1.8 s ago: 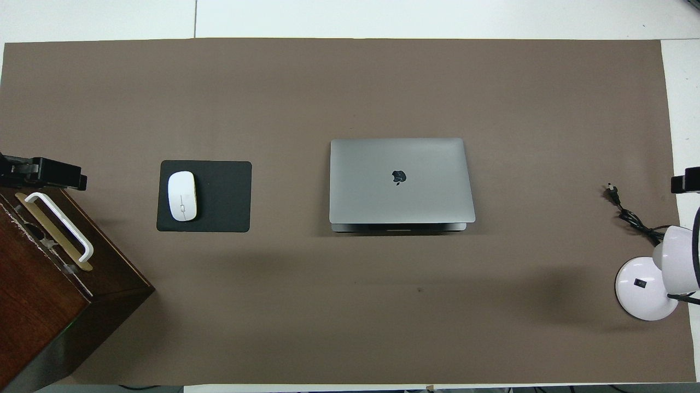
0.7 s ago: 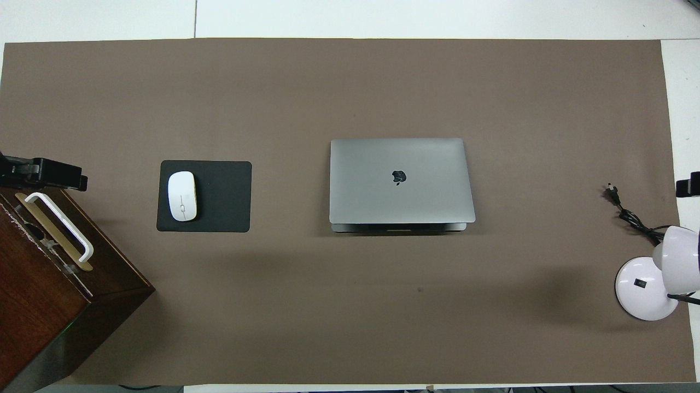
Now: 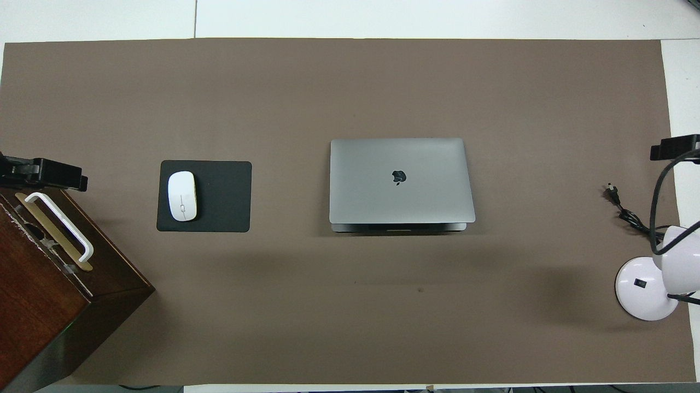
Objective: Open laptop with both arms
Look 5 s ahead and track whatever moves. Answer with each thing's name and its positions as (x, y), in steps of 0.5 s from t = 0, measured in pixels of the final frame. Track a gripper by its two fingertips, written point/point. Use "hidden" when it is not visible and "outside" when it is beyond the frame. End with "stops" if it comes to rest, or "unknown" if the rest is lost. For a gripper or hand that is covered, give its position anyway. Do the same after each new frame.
robot's left gripper: (80, 183)/(19, 182) (76, 184)/(30, 183) (57, 183)/(56, 183) (59, 173)/(59, 173) (111, 174)/(110, 174) (163, 197)/(162, 197) (203, 212)/(203, 212) (234, 212)/(234, 211) (268, 209)/(268, 208) (291, 208)/(291, 207) (302, 215)/(301, 215)
robot's right gripper: outside/(657, 152) (662, 145)/(660, 145) (629, 141)/(622, 141) (585, 145)/(543, 133) (534, 160)/(504, 129) (504, 185)/(487, 149) (487, 230)/(480, 194) (496, 263)/(490, 228) (469, 265)/(458, 231) (459, 258)/(446, 223) (456, 252)/(443, 218)

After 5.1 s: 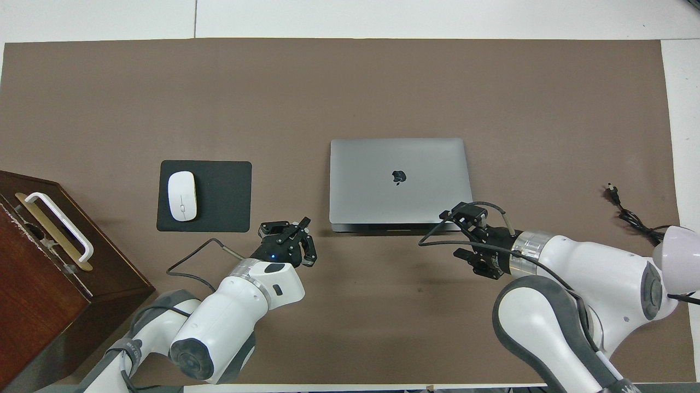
robot's left gripper: (307, 219)/(307, 219) (323, 217)/(323, 217) (330, 212)/(330, 211) stops
robot's right gripper: (455, 250)/(442, 216) (447, 241)/(433, 208) (444, 232)/(430, 198) (443, 231)/(429, 197) (443, 232)/(429, 199) (442, 225)/(428, 191) (441, 222)/(427, 188) (441, 219)/(428, 185) (436, 201)/(423, 166) (435, 176)/(421, 141) (444, 152)/(427, 117)

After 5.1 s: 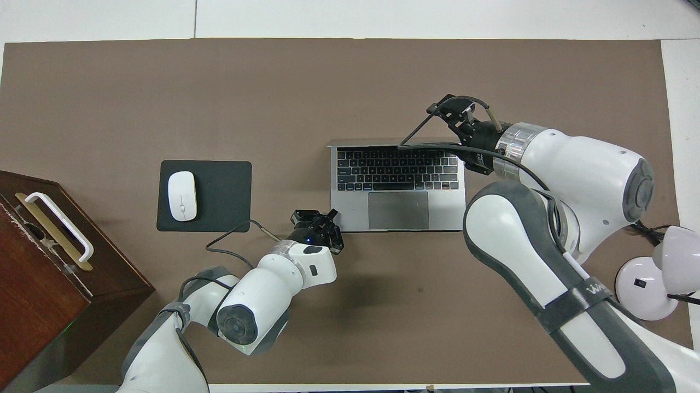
silver laptop: (400, 184) (400, 174) stops
robot's left gripper: (334, 211)/(334, 211) (334, 211)/(334, 211) (334, 211)/(334, 211) (334, 211)/(334, 211) (334, 211)/(334, 211) (332, 208)/(332, 208) (331, 203)/(330, 202) (320, 201)/(320, 201) (297, 202)/(296, 202) (260, 199)/(259, 199) (220, 198)/(220, 198)
robot's right gripper: (448, 144)/(431, 109) (454, 122)/(435, 88) (457, 112)/(436, 78) (467, 123)/(443, 88) (524, 126)/(485, 97) (611, 135)/(556, 132) (676, 129)/(614, 129) outside/(638, 135) outside/(642, 148) outside/(643, 153) outside/(643, 154)

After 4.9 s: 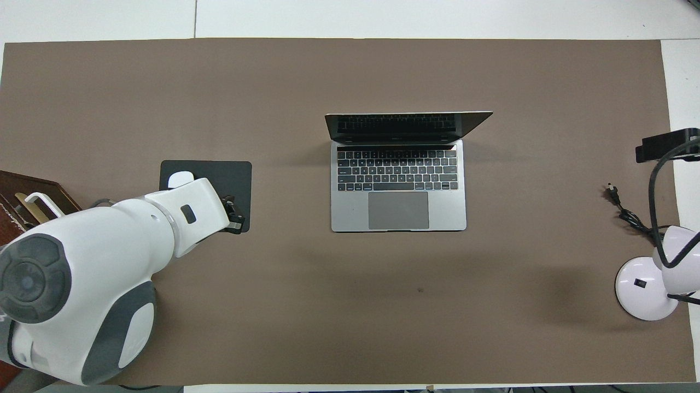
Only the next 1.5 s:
robot's left gripper: (227, 198)/(227, 198) (184, 196)/(177, 194) (167, 192)/(118, 190) (114, 183)/(57, 186)
robot's right gripper: outside/(643, 154) outside/(641, 155) (689, 162)/(624, 164) (674, 169)/(613, 172)

